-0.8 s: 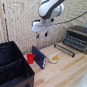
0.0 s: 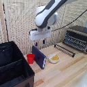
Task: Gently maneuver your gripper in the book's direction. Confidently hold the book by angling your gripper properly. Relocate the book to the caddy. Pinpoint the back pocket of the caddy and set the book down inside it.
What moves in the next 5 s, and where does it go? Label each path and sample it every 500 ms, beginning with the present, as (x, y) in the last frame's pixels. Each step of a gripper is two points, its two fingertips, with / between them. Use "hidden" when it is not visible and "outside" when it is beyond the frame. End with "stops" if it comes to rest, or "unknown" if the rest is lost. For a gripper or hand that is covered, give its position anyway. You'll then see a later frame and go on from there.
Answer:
dark blue book: (39, 57) (39, 57) (39, 57) (40, 57) (40, 55) (40, 47) (39, 39) (39, 31) (37, 28) (34, 26) (28, 27)
gripper: (44, 43)/(37, 45) (43, 47)/(36, 49) (43, 51)/(36, 52) (41, 52)/(38, 53) (40, 50)/(39, 51) (40, 42)/(39, 42) (38, 33)/(37, 34) (40, 26)/(38, 26) (41, 21)/(39, 21) (39, 20)/(36, 20) (31, 21)/(29, 21)

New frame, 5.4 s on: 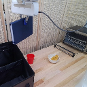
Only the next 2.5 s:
dark blue book: (22, 30) (14, 32) (8, 37) (6, 44) (5, 52) (4, 56)
gripper: (25, 24)/(23, 23) (18, 25)/(16, 25) (11, 28)/(9, 27) (4, 32)/(3, 31) (4, 38)/(2, 37) unknown

